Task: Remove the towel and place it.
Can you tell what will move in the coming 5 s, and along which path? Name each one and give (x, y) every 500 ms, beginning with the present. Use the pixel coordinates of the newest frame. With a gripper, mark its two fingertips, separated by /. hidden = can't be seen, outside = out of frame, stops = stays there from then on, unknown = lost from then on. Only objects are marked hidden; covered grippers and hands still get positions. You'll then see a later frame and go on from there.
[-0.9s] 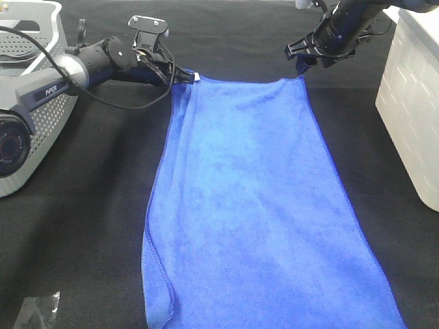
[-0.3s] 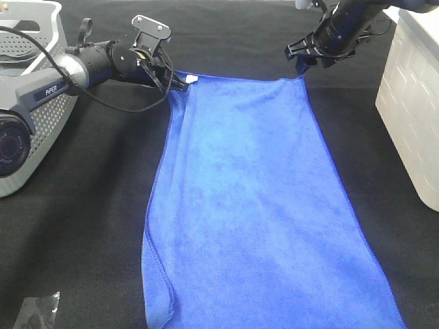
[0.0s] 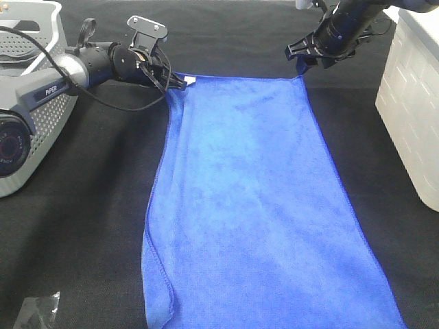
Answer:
blue towel: (257, 221) (257, 221) (257, 221) (257, 221) (257, 221) (257, 221) (257, 221) (257, 221) (254, 221) (248, 223) (244, 223)
left gripper: (184, 87)/(186, 84) (170, 82)/(186, 74) (145, 61)/(182, 58) (126, 121)/(173, 125) (107, 181)/(164, 191) (112, 257)/(170, 279) (117, 279)/(164, 299) (122, 301)/(158, 318) outside outside outside
right gripper: (299, 74)/(303, 74) (306, 75)/(333, 69) (331, 32)/(361, 27) outside outside outside outside outside outside outside outside

